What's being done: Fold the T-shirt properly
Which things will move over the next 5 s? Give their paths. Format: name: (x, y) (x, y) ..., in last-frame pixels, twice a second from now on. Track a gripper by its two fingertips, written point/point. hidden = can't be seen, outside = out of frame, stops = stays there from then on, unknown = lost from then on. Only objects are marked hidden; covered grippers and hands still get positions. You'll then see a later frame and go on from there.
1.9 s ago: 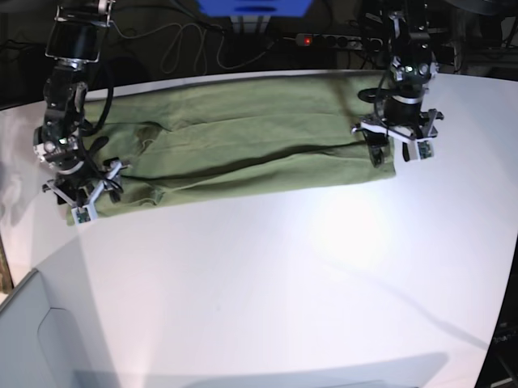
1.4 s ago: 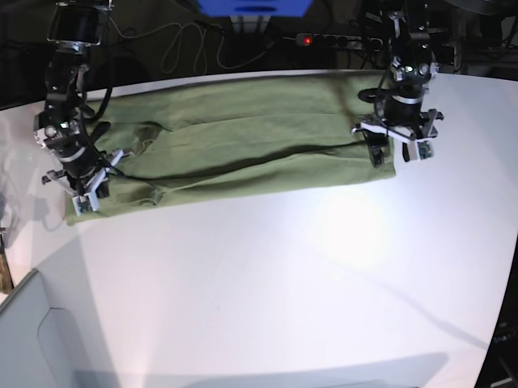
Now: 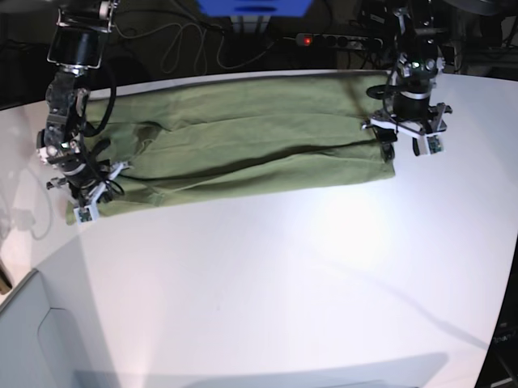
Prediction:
robot's left gripper: (429, 154)/(403, 160) (427, 155)/(401, 162) (422, 166)/(396, 173) (405, 161)/(382, 166) (395, 157)/(394, 157) (395, 152)/(394, 152) (396, 148)/(394, 148) (395, 147)/(394, 147) (396, 147)/(394, 147) (398, 147)/(397, 148) (404, 147)/(402, 147)
robot's right gripper: (101, 203)/(98, 204) (100, 199)/(99, 199) (104, 188)/(97, 189) (107, 187)/(95, 190) (105, 196)/(93, 199) (100, 196)/(96, 197) (96, 197)/(66, 202) (93, 188)/(84, 189) (91, 178)/(90, 178) (92, 180)/(91, 181) (78, 180)/(78, 180)

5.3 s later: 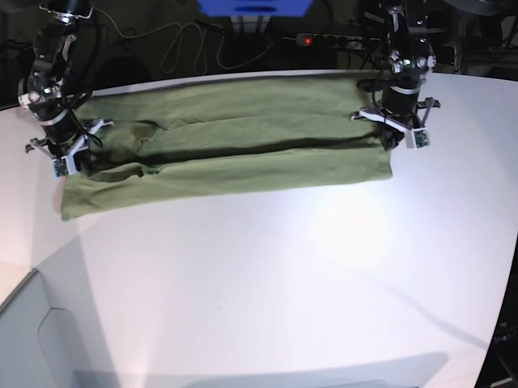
green T-shirt: (230, 142) (230, 142) (230, 142) (230, 142) (230, 142) (230, 142) (230, 142) (230, 142) (233, 143) (225, 144) (208, 145)
robot's left gripper: (404, 147)/(402, 147) (403, 147)/(402, 147) (402, 147)/(401, 147) (402, 149)/(401, 149) (410, 145)/(394, 148) (411, 132)/(389, 137) (412, 132)/(385, 138) (410, 127)/(383, 133) (402, 127)/(390, 130) (395, 129)/(393, 130) (336, 157)/(333, 157)
robot's right gripper: (81, 173)/(78, 174) (96, 175)/(72, 184) (85, 195)/(84, 195) (86, 162)/(85, 162) (87, 160)/(86, 160) (88, 160)/(87, 160) (88, 160)/(87, 160) (87, 161)/(86, 162) (97, 164)/(96, 164) stops

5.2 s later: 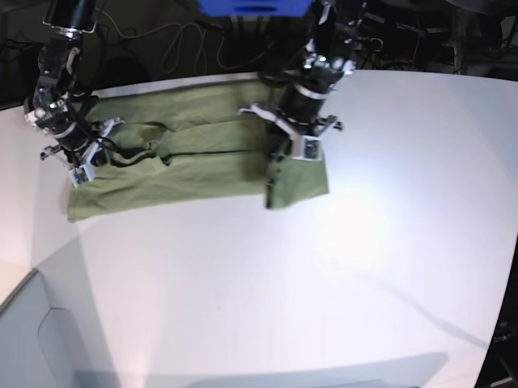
green T-shirt: (201, 145) (189, 145) (182, 146) (179, 147) stops
robot's left gripper: (288, 160)/(284, 160) (239, 159)/(236, 158) (215, 164)/(212, 163) (210, 168)/(207, 167) (197, 159)/(194, 158) (196, 165)/(191, 163) (190, 172)/(187, 171) (195, 176)/(176, 168) (257, 177)/(236, 171) (212, 135)/(196, 125) (178, 125)/(163, 111)

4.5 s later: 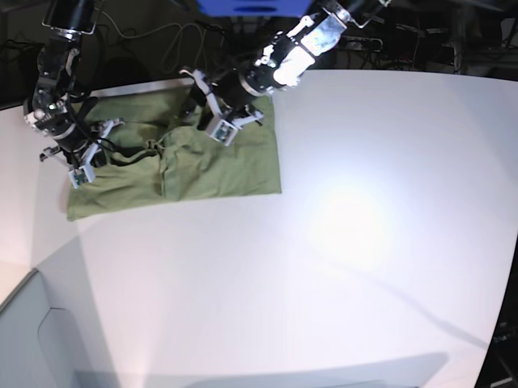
green T-shirt: (177, 147) (177, 147) (177, 147) (177, 147) (178, 147) (176, 147) (182, 145) (195, 143) (206, 142) (217, 142) (218, 142)
robot's left gripper: (212, 135)/(196, 125) (178, 125)/(163, 111) (195, 147)/(178, 133) (340, 171)/(321, 168) (335, 169)/(316, 167) (335, 165)/(316, 163) (321, 157)/(303, 155) (312, 158)/(294, 156) stops
robot's right gripper: (96, 168)/(95, 168) (100, 167)/(92, 170) (95, 181)/(66, 188) (95, 173)/(63, 175) (89, 167)/(59, 166) (89, 167)/(87, 167) (101, 178)/(99, 179) (148, 181)/(146, 183) (212, 169)/(210, 171) (246, 162)/(245, 164) (255, 149)/(244, 169)

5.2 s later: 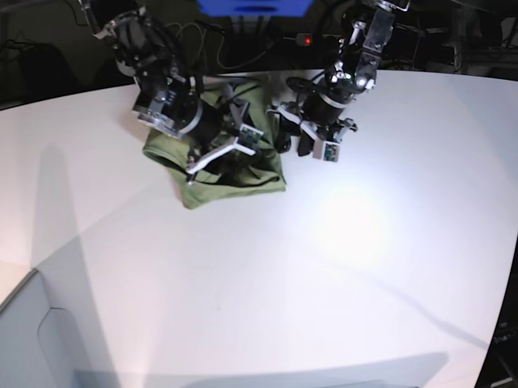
robot's left gripper: (315, 156)/(297, 153) (330, 153)/(311, 150) (355, 153)/(337, 152) (355, 151)/(337, 150) (357, 160)/(338, 159) (369, 170)/(350, 170) (390, 184)/(364, 188) (345, 182)/(317, 186) (315, 186)/(287, 188) (303, 184)/(283, 185) (296, 191)/(294, 191)
robot's right gripper: (251, 148)/(238, 172) (192, 183)/(171, 203) (198, 155)/(179, 174) (189, 161)/(189, 162) (217, 133)/(216, 133) (231, 111)/(231, 112) (233, 96)/(223, 116) (168, 141)/(152, 157) (165, 142)/(149, 158) (160, 156)/(141, 170) (161, 158)/(142, 172)

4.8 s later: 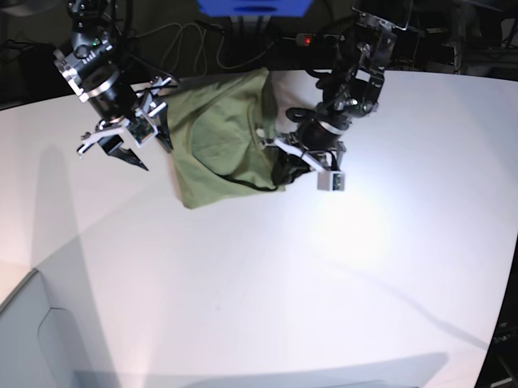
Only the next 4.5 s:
robot's left gripper: (295, 187)/(294, 187) (297, 209)/(296, 209) (300, 205)/(299, 205) (319, 211)/(297, 212) (297, 138)/(276, 137) (287, 112)/(266, 110) (287, 106)/(266, 104) (287, 99)/(268, 98) (268, 94)/(267, 94) (268, 90)/(267, 90)
robot's right gripper: (161, 158)/(142, 172) (161, 158)/(142, 172) (161, 158)/(142, 172) (169, 152)/(149, 166) (174, 149)/(144, 171) stops

